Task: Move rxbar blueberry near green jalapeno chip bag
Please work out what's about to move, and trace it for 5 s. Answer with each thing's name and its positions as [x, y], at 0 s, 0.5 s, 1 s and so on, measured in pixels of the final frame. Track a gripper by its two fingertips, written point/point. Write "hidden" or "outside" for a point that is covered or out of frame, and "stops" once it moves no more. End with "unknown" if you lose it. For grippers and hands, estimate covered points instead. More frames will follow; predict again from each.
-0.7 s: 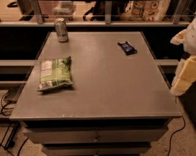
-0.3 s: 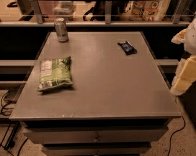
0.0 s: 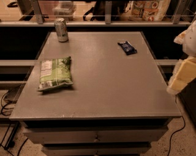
robot gripper with yellow fingers: [170, 91]/[175, 41] [158, 83]/[171, 39] [148, 73]/[164, 37] [143, 63]/[157, 33] [142, 55]/[157, 29] [140, 56]/[156, 30] [134, 55]/[150, 34] [127, 54]/[143, 38] [120, 53]/[135, 43] [117, 54]/[128, 42] [118, 54]/[126, 44]

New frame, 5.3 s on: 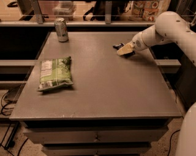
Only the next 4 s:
dark blue rxbar blueberry: [124, 50] [124, 48] [121, 44] [116, 43] [104, 48] [90, 56] [76, 64] [74, 65] [77, 67]
robot gripper with yellow fingers: [118, 53]/[125, 46] [121, 50]/[124, 45] [118, 46]/[121, 41] [113, 45]/[116, 40] [103, 50]/[104, 44] [89, 59]/[90, 52] [74, 67]/[76, 60] [70, 69]/[76, 57] [66, 74]/[81, 49]

